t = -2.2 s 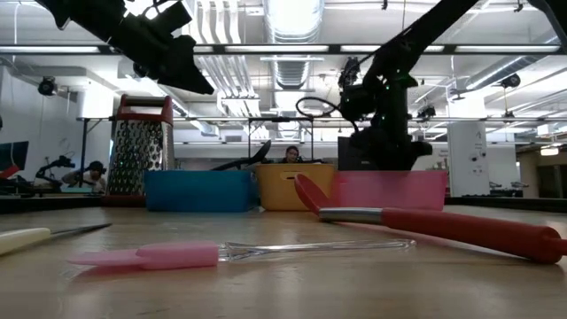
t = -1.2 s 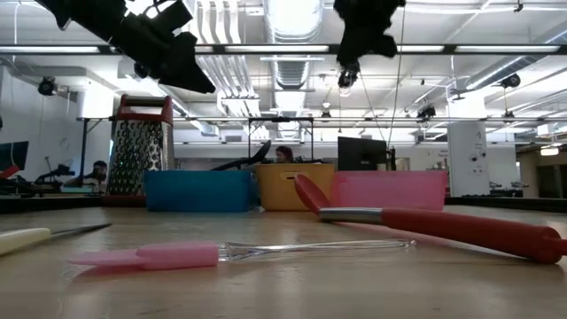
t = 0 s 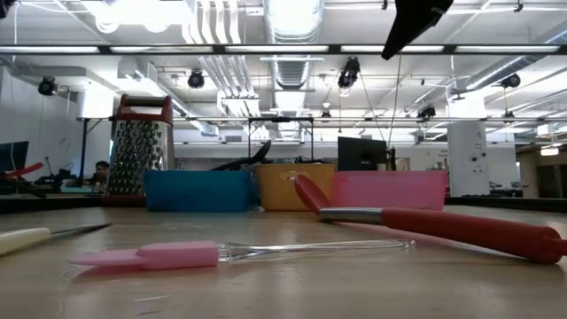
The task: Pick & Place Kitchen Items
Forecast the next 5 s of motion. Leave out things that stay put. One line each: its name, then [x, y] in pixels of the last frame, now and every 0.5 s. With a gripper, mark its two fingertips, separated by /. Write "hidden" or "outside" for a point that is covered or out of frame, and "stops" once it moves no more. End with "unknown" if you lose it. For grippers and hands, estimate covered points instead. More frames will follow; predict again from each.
blue silicone brush with clear handle: hidden hidden hidden hidden hidden hidden hidden hidden [126, 48] [167, 49] [210, 38]
robot's left gripper: outside outside outside [7, 101]/outside outside outside outside outside [165, 5]/[165, 5] [198, 7]/[199, 8] outside
robot's right gripper: [386, 58]/[386, 58] [387, 60]/[387, 60] [387, 60]/[387, 60] [386, 60]/[386, 60] [387, 60]/[387, 60] [387, 60]/[387, 60] [387, 60]/[387, 60] [387, 61]/[387, 61] [378, 73]/[378, 73] [350, 86]/[350, 86] [336, 60]/[336, 60]

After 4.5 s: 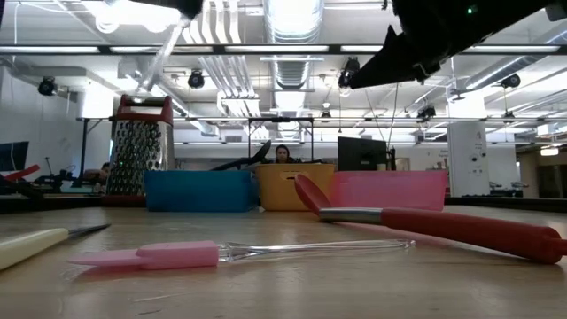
blue silicone brush with clear handle: [167, 49] [210, 38] [252, 27] [269, 22] [272, 23] hidden hidden [315, 36] [293, 90] [291, 147] hidden
robot's left gripper: [198, 7]/[199, 8] outside outside outside outside outside [243, 13]/[237, 0] [235, 36]/[236, 28] outside outside outside
robot's right gripper: [350, 86]/[350, 86] [336, 60]/[336, 60] [327, 20]/[326, 32] outside/[292, 19] [252, 12]/[258, 22] [265, 20]/[265, 21] [320, 22]/[321, 22] [311, 53]/[311, 54] [298, 104]/[298, 104] [303, 165]/[304, 165] [312, 189]/[312, 189]

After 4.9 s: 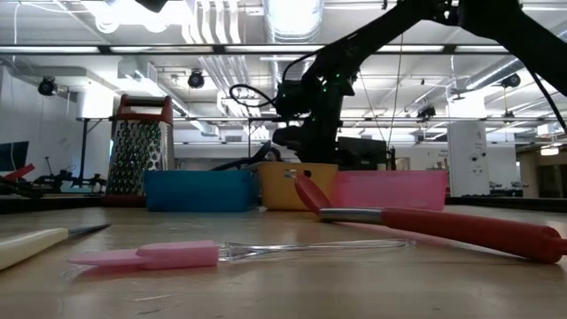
red serving spoon: [432, 222] [432, 222] [432, 222] [432, 222] [432, 222] [432, 222] [432, 222] [432, 222] [432, 222] [430, 222] [425, 200]
robot's right gripper: [311, 189]/[312, 189] [311, 188]/[312, 189] [301, 170]/[310, 173] [293, 79]/[300, 86] outside outside [400, 61]/[404, 67] [378, 109]/[392, 125] [383, 157]/[398, 171] [369, 216]/[386, 223] [391, 259]/[397, 256]

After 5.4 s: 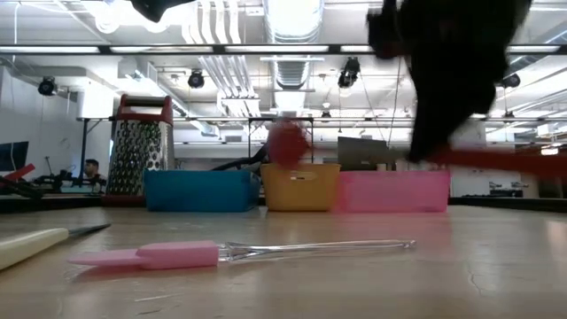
red serving spoon: [420, 154] [485, 9] hidden hidden hidden hidden hidden hidden hidden hidden hidden
robot's left gripper: outside [213, 4]/outside outside outside outside outside outside outside outside outside outside
robot's right gripper: [412, 168]/[413, 169] outside outside outside outside outside outside outside outside outside outside

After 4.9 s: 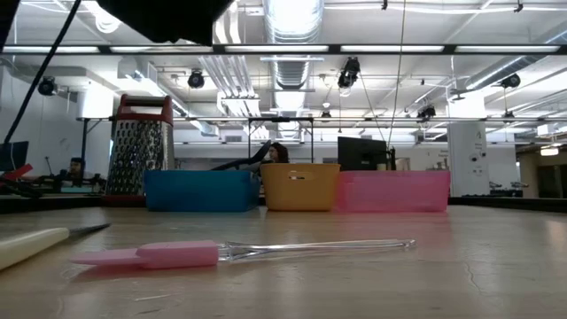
red serving spoon: hidden hidden hidden hidden hidden hidden hidden hidden [258, 25] [263, 81] [247, 128]
robot's left gripper: outside outside outside outside outside outside outside outside [242, 17]/[244, 16] [227, 103]/[230, 104] [208, 149]/[212, 149]
robot's right gripper: outside outside outside outside outside outside outside outside outside/[368, 3] [380, 7]/[379, 11] [380, 10]/[379, 16]

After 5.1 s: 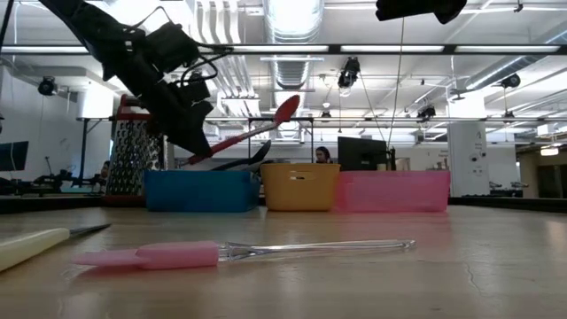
red serving spoon: [243, 136] [236, 153] [247, 163] [263, 170] [268, 175] stops
cream-handled knife: [43, 241] [43, 241] [43, 241] [43, 241] [43, 241] [43, 241] [43, 241] [43, 241] [34, 237] [37, 236] [19, 245]
robot's left gripper: [205, 152]/[209, 152] [184, 175]/[187, 176] [182, 177]/[190, 177] [199, 155]/[212, 151] [221, 114]/[221, 91] [184, 70]/[159, 45] [66, 120]/outside [8, 186]/outside [33, 237]/outside [89, 234]/outside [36, 266]/outside
robot's right gripper: [380, 10]/[379, 17] [381, 15]/[381, 19] [382, 15]/[381, 21] [382, 15]/[381, 23] [382, 17]/[381, 21] outside/[373, 6] outside/[352, 2] outside/[351, 2] outside/[351, 3] outside/[351, 2] outside

